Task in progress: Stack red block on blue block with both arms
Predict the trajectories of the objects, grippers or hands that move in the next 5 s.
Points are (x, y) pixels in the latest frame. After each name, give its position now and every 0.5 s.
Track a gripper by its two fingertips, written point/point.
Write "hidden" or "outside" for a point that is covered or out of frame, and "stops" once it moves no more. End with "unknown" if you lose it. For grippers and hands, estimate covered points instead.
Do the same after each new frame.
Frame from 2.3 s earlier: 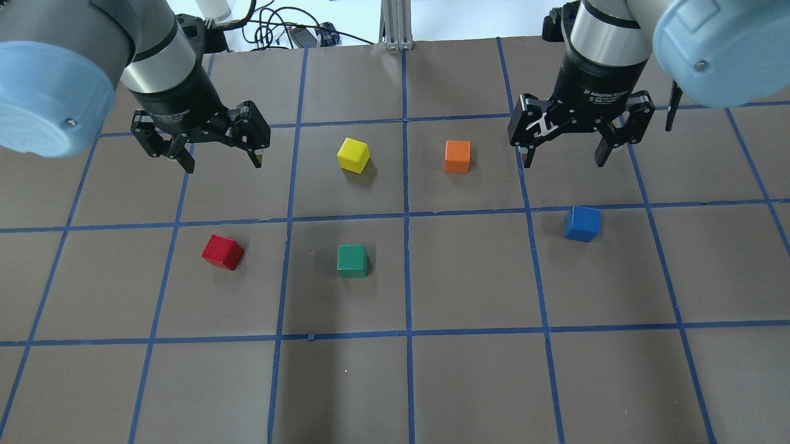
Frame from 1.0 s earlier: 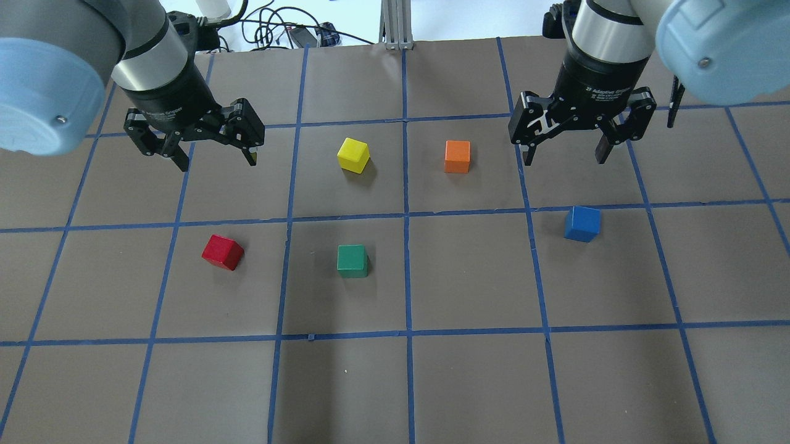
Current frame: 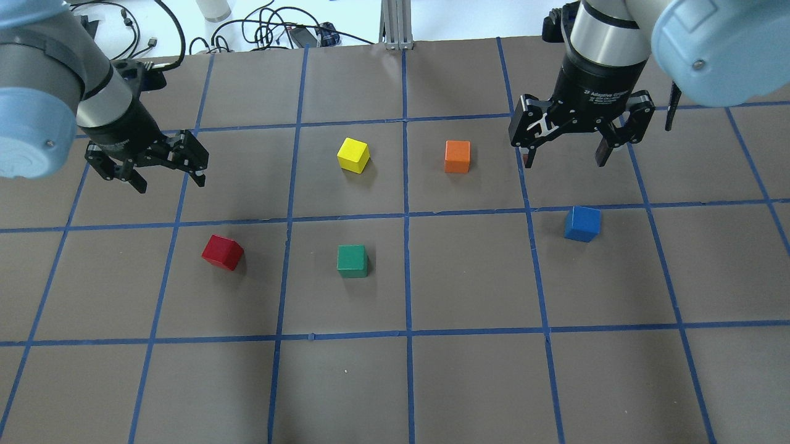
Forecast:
red block: (222, 253) (222, 253) (222, 253) (222, 253) (220, 244) (239, 206) (297, 194) (357, 198) (380, 214) (402, 229) (414, 240)
robot's left gripper: (146, 188)/(200, 182) (165, 218)/(213, 220) (186, 240)/(229, 245) (198, 247)/(236, 254) (207, 244)/(230, 248) (218, 207)/(244, 211) (279, 185)/(307, 184) (347, 201)/(376, 198) (385, 222)/(412, 220) (396, 234)/(422, 232) (398, 241)/(424, 239)
robot's right gripper: (529, 163)/(595, 162) (529, 166)/(594, 165) (527, 170)/(592, 169) (527, 177)/(591, 176) (527, 174)/(591, 173) (529, 173)/(593, 171) (536, 167)/(601, 165) (553, 161)/(618, 162) stops

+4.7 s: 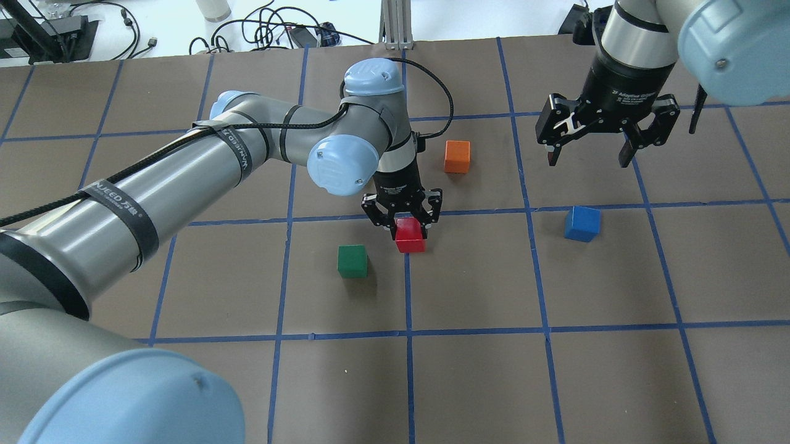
robot's left gripper: (396, 237)/(422, 235) (396, 241)/(427, 240) (380, 225)/(426, 223) (323, 181)/(374, 177) (241, 137)/(296, 130) (208, 128)/(264, 120) (203, 145)/(260, 138) (193, 160)/(252, 155) (194, 163)/(252, 158) stops
robot's right gripper: (554, 161)/(619, 163) (554, 161)/(618, 163) (553, 160)/(618, 162) (547, 158)/(611, 160) (519, 167)/(580, 167) (478, 178)/(534, 175) (456, 186)/(510, 184) (427, 208)/(477, 205) (402, 227)/(448, 220) (402, 241)/(446, 232) (403, 247)/(445, 238)

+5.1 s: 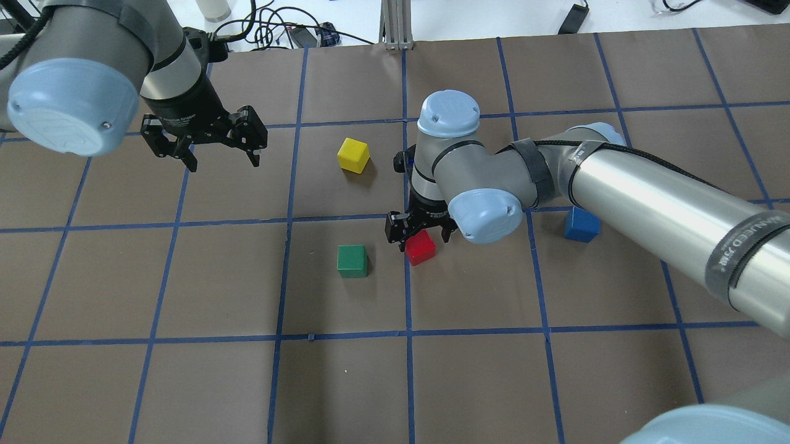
red block: (418, 245) (418, 247) (418, 247) (416, 244) (427, 221) (487, 183) (528, 179) (564, 185) (588, 191) (588, 197) (589, 198)
robot's left gripper: (198, 167)/(255, 162) (199, 168)/(256, 163) (199, 168)/(256, 163) (199, 170)/(256, 165) (198, 174)/(255, 169) (198, 174)/(255, 169) (200, 176)/(257, 171) (201, 176)/(258, 171) (203, 178)/(259, 173) stops
robot's right gripper: (404, 247)/(444, 239) (401, 251)/(433, 245) (399, 251)/(431, 245) (403, 247)/(428, 243) (407, 224)/(433, 220) (466, 181)/(495, 181) (530, 164)/(559, 167) (566, 175)/(596, 180) (575, 187)/(604, 192) (573, 193)/(602, 199) (575, 193)/(604, 199)

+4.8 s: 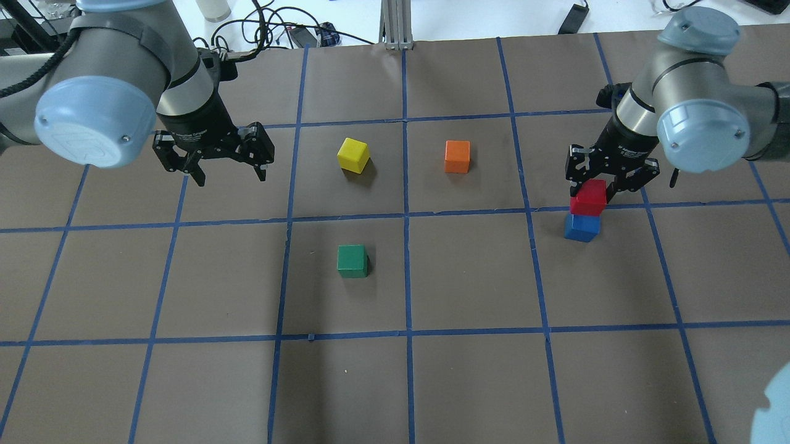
robot's left gripper: (205, 181)/(261, 177) (206, 183)/(261, 178) (206, 183)/(261, 178) (206, 183)/(262, 178) (206, 183)/(262, 178) (205, 182)/(261, 177) (197, 181)/(255, 176) (184, 187)/(245, 182) (162, 185)/(229, 180) (166, 164)/(232, 158) (182, 162)/(245, 153)
robot's right gripper: (574, 193)/(603, 198) (576, 194)/(605, 200) (574, 200)/(603, 206) (576, 202)/(604, 208) (575, 201)/(604, 207) (573, 191)/(621, 200) (586, 151)/(640, 157) (543, 135)/(602, 135) (518, 151)/(581, 144) (505, 164)/(570, 157) (495, 162)/(561, 158)

